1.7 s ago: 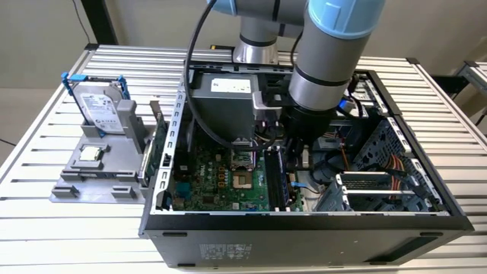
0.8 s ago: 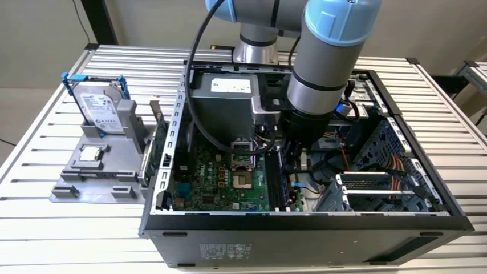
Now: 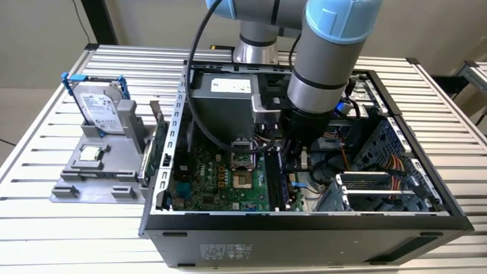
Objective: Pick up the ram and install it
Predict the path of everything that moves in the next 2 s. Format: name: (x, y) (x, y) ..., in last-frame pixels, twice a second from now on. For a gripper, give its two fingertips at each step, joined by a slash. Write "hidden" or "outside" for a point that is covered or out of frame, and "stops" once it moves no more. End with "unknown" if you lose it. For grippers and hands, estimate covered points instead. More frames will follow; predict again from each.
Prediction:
gripper: (286, 171)/(286, 171) (289, 166)/(289, 166) (289, 164)/(289, 164) stops

